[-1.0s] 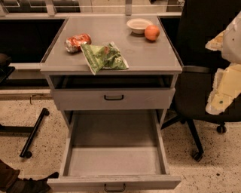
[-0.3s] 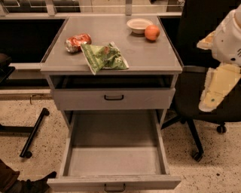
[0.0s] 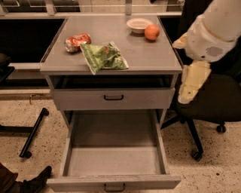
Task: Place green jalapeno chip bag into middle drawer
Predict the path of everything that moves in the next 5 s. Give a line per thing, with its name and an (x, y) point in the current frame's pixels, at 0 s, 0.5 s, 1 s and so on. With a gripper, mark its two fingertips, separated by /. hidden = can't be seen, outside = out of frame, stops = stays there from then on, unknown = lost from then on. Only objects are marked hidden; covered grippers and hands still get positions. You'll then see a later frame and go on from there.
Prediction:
green jalapeno chip bag: (104, 58) (104, 58) (104, 58) (104, 58) (104, 58) (104, 58) (104, 58) (104, 58) (105, 58) (109, 59) (114, 63)
robot gripper: (173, 45)/(183, 101) (158, 49)/(169, 100) (139, 48)/(152, 95) (118, 44)/(134, 87) (97, 41)/(116, 80) (94, 38)/(114, 77) (90, 35)/(110, 72) (94, 46)/(106, 71) (99, 52)/(103, 64) (104, 51)/(107, 63) (110, 55)/(113, 67)

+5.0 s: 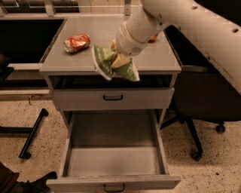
green jalapeno chip bag: (114, 63) (115, 77) (116, 86) (124, 107) (127, 128) (127, 131) (129, 140) (128, 143) (126, 146) (121, 149) (117, 150)
robot gripper: (110, 55)/(113, 67) (110, 69)/(113, 80) (110, 78)/(113, 89) (118, 98)/(120, 109) (122, 119)/(124, 129) (122, 122)/(124, 132) (125, 132)/(125, 141) (124, 135)/(124, 143) (122, 139)/(122, 146) (116, 142)/(117, 149) (113, 144)/(113, 150)

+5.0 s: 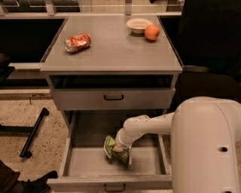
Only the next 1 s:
robot gripper: (113, 144)/(113, 150) (112, 143)/(113, 152) (111, 142)/(113, 155)

